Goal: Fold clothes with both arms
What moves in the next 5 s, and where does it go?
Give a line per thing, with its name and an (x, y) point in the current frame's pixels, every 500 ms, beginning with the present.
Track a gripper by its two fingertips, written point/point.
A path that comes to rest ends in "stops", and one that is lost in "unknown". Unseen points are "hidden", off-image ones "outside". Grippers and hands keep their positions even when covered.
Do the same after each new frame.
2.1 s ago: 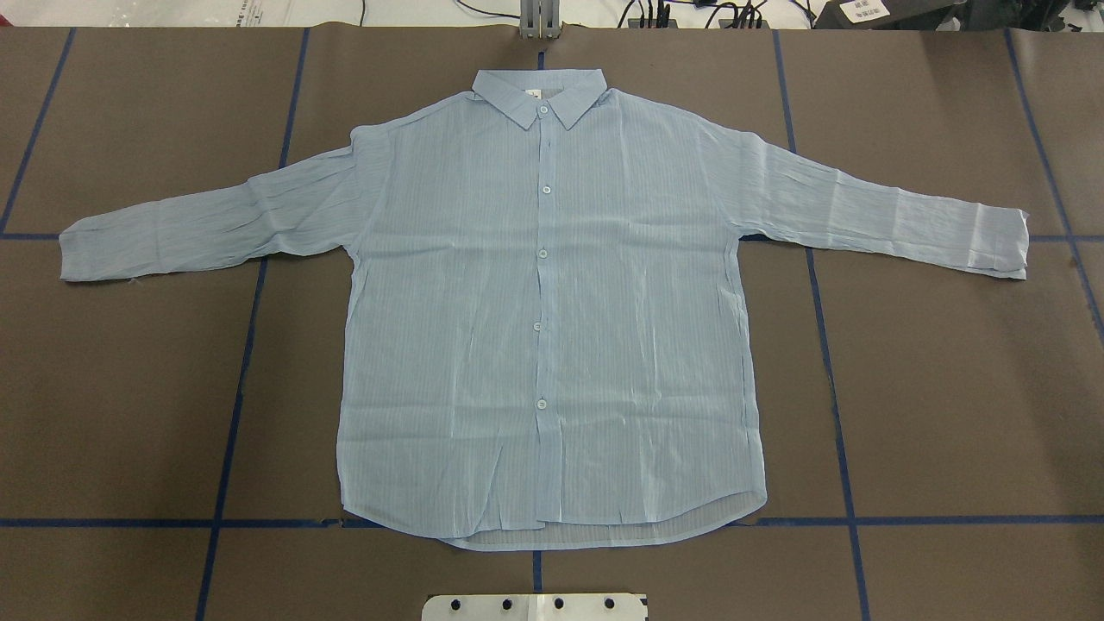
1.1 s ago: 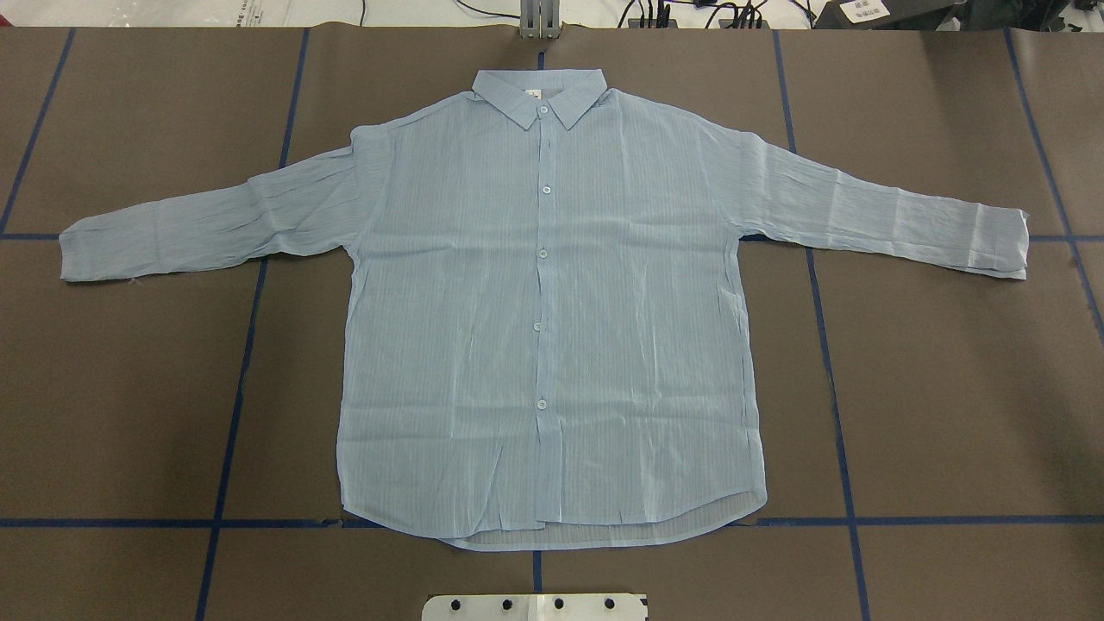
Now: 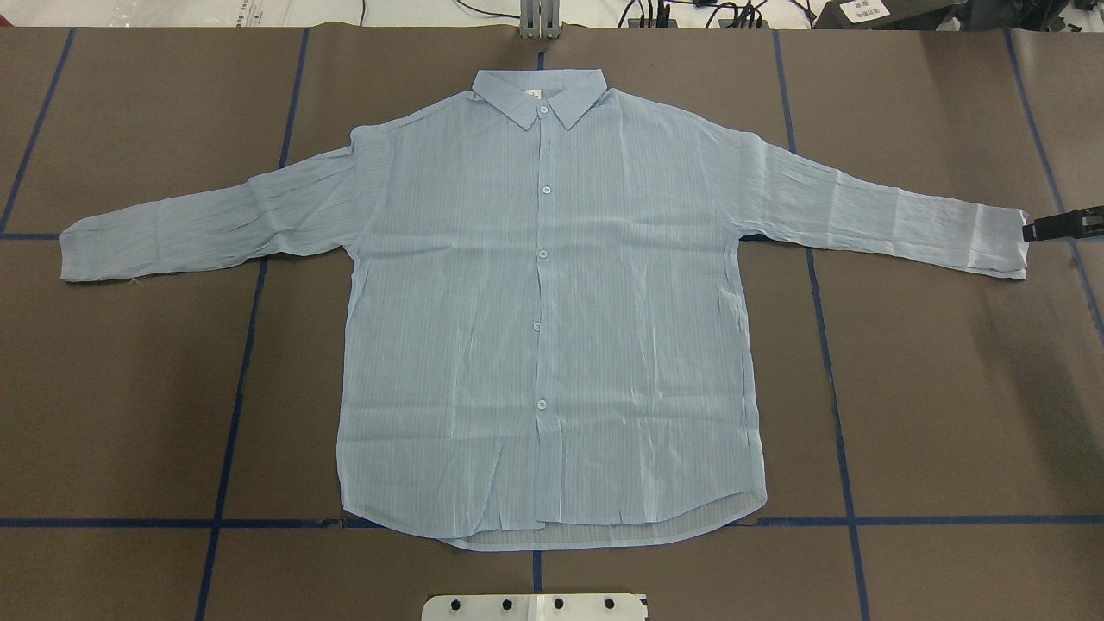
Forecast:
light blue button-up shirt: (549, 300) (549, 300) (549, 300) (549, 300) (548, 300) (541, 301) (534, 302) (523, 305) (516, 308) stops
robot's right gripper: (1027, 232)/(1085, 225) (1015, 254)/(1063, 253) (1005, 261)/(1049, 260) (993, 259)/(1035, 257) (1004, 257)/(1010, 256) (1013, 214)/(1015, 214) (947, 124)/(949, 124) (710, 106)/(712, 106) (549, 173)/(551, 172) (482, 205)/(484, 204) (435, 207)/(464, 204)

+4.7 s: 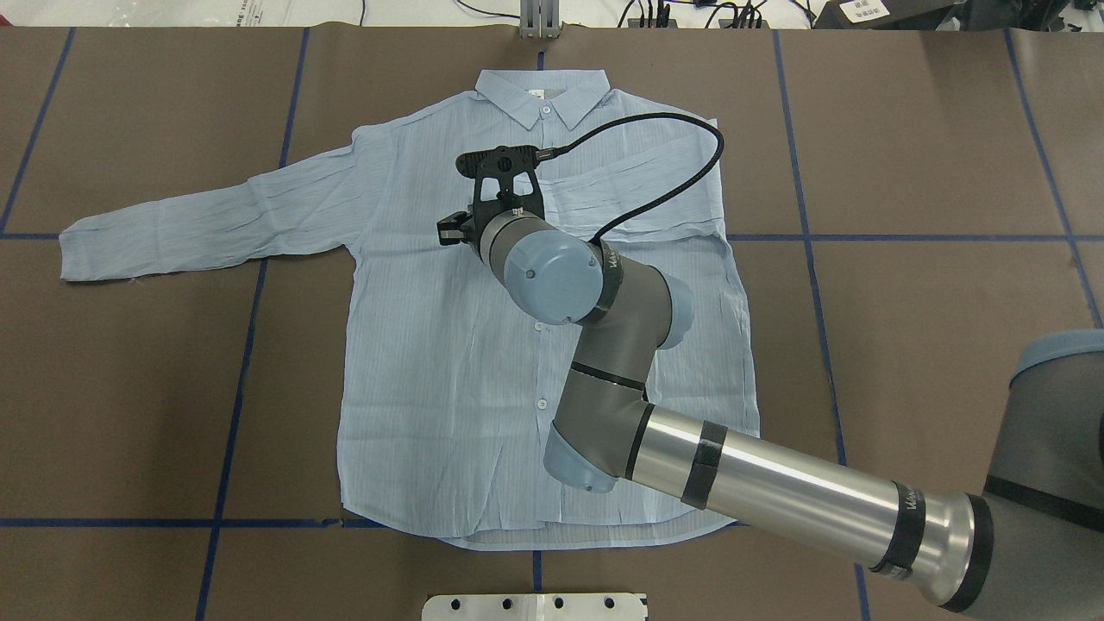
robot's left gripper: outside outside outside outside outside/(28, 242) (46, 265)/(77, 268) (62, 264)/(92, 267) (63, 264)/(94, 267) (59, 267)/(90, 271) stops
robot's right gripper: (471, 211)/(474, 210) (417, 205)/(467, 200) (495, 156)/(561, 158) (744, 110)/(811, 106) (947, 136)/(1015, 130) (985, 154)/(1055, 148) stops

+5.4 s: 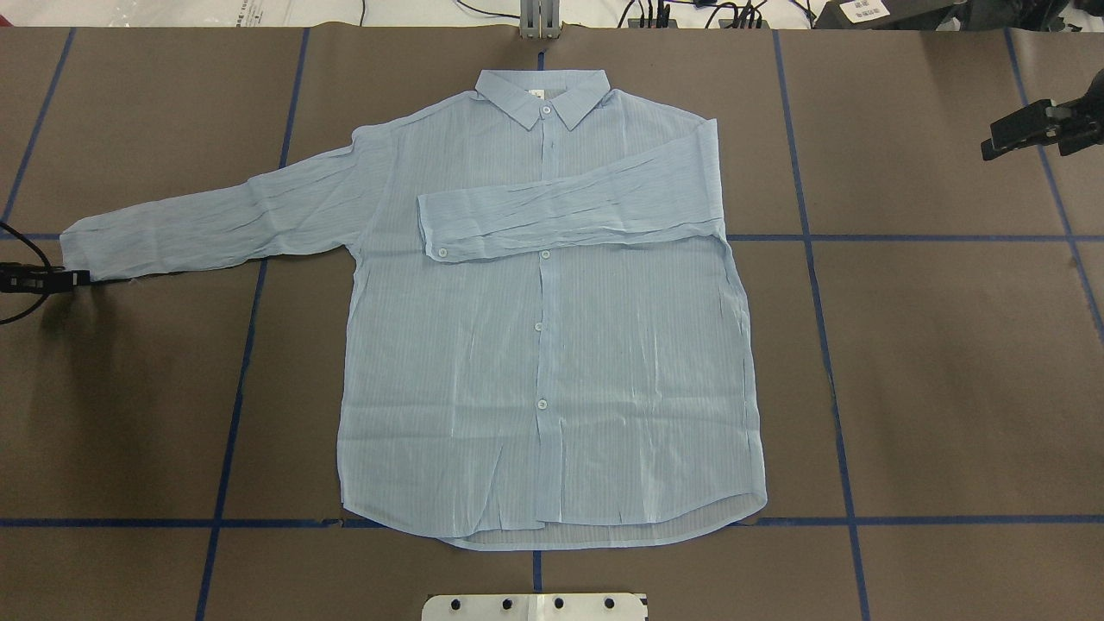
light blue button-up shirt: (514, 309) (514, 309) (520, 309) (529, 310) (543, 314) stops
robot's left gripper: (66, 274)/(92, 278) (79, 275)/(80, 276) (108, 221)/(109, 221) (219, 127)/(219, 127) (410, 128)/(412, 128) (541, 159)/(542, 159) (597, 214)/(598, 214) (599, 236)/(626, 236) (515, 243)/(576, 255) (401, 210)/(458, 234) (302, 168)/(354, 202)
robot's right gripper: (986, 152)/(1057, 147) (986, 152)/(1057, 147) (986, 152)/(1057, 147) (986, 151)/(1057, 146) (985, 151)/(1056, 146) (983, 148)/(1054, 144) (983, 148)/(1054, 143) (981, 145)/(1052, 142) (903, 168)/(974, 173) (722, 186)/(791, 188) (582, 162)/(647, 156)

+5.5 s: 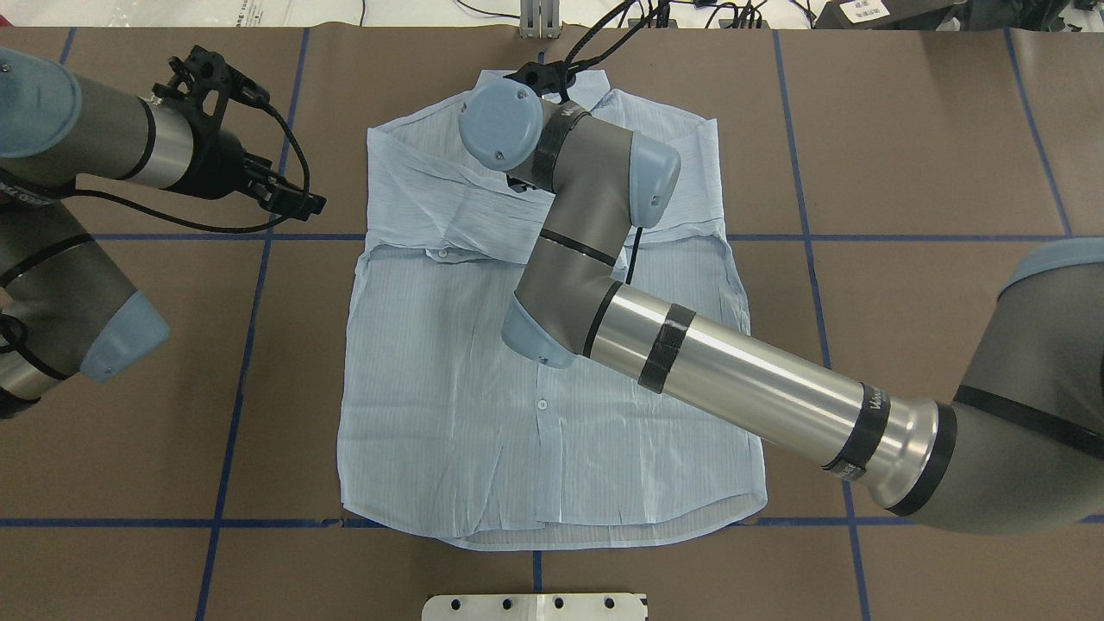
robot's left gripper: (273, 170)/(322, 204) (271, 171)/(320, 205) (271, 172)/(320, 206) (271, 173)/(320, 207) (272, 174)/(321, 207) (264, 201)/(320, 217) (282, 318)/(342, 317) (315, 423)/(377, 420) (325, 458)/(359, 456) (331, 478)/(351, 477) (346, 499)/(367, 499)
robot's right gripper: (549, 183)/(608, 169) (564, 207)/(619, 186) (579, 217)/(631, 193) (628, 208)/(677, 175) (715, 174)/(769, 135) (735, 197)/(804, 173) (723, 285)/(798, 285) (698, 368)/(770, 374) (697, 379)/(768, 384) stops

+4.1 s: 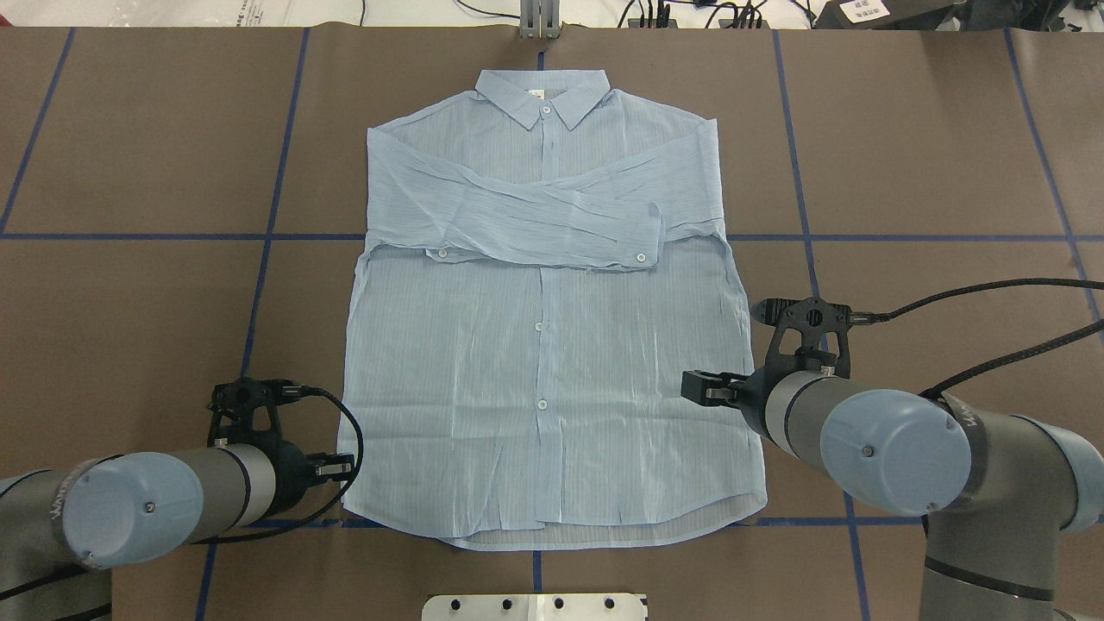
robot's left gripper: (329, 462)/(351, 460) (333, 486)/(354, 486) (349, 501)/(370, 501) (345, 502)/(366, 502) (345, 503)/(360, 503) (354, 502)/(354, 502) (364, 497)/(364, 497) (368, 484)/(368, 484) (367, 477)/(367, 477) stops
robot's right gripper: (698, 379)/(769, 384) (698, 379)/(769, 385) (697, 379)/(768, 385) (696, 379)/(767, 384) (696, 379)/(767, 385) (698, 385)/(769, 391) (711, 412)/(780, 419) (721, 461)/(779, 469) (746, 483)/(797, 487) (735, 492)/(782, 495) (740, 496)/(771, 497)

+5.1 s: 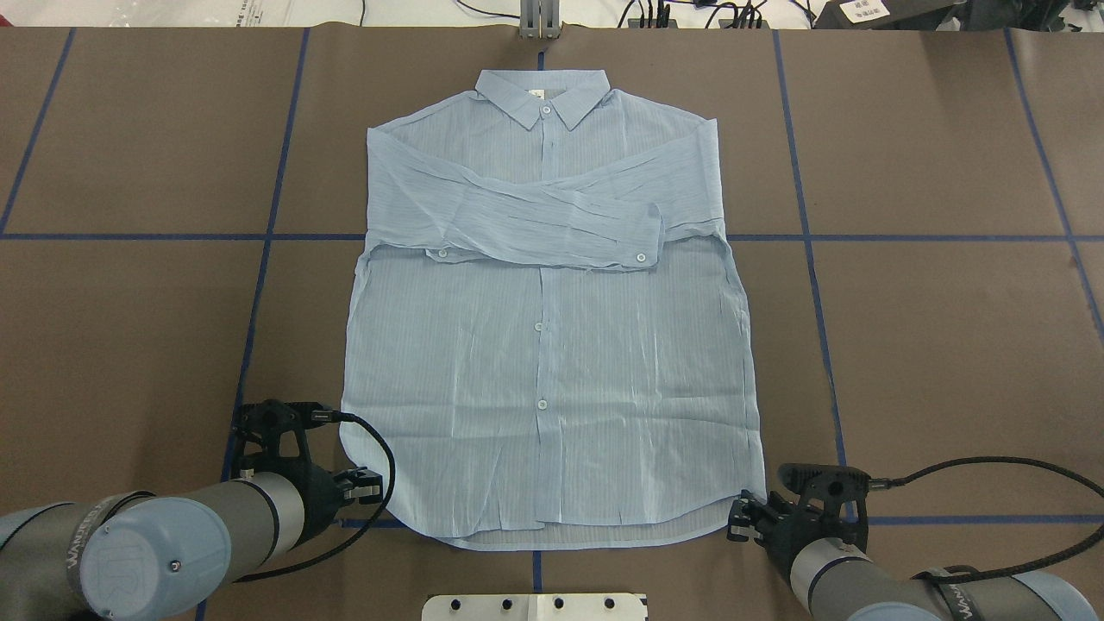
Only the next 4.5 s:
light blue button-up shirt: (549, 317) (549, 317) (549, 319) (549, 346) (550, 373) (550, 395) (547, 323) (551, 293) (552, 279) (552, 279)
robot's left gripper: (365, 473)/(365, 473) (365, 474)/(365, 474) (366, 474)/(366, 474) (367, 479)/(367, 479) (321, 538)/(321, 538) (329, 514)/(329, 514) (359, 322)/(360, 321) (366, 201)/(367, 200) (370, 177)/(370, 177) (360, 182)/(360, 182)
robot's right gripper: (742, 496)/(769, 497) (731, 493)/(751, 495) (746, 491)/(746, 491) (755, 487)/(755, 487) (819, 545)/(820, 545) (771, 498)/(772, 498) (761, 328)/(761, 329) (748, 225)/(748, 225) (730, 194)/(731, 194) (733, 201)/(733, 202)

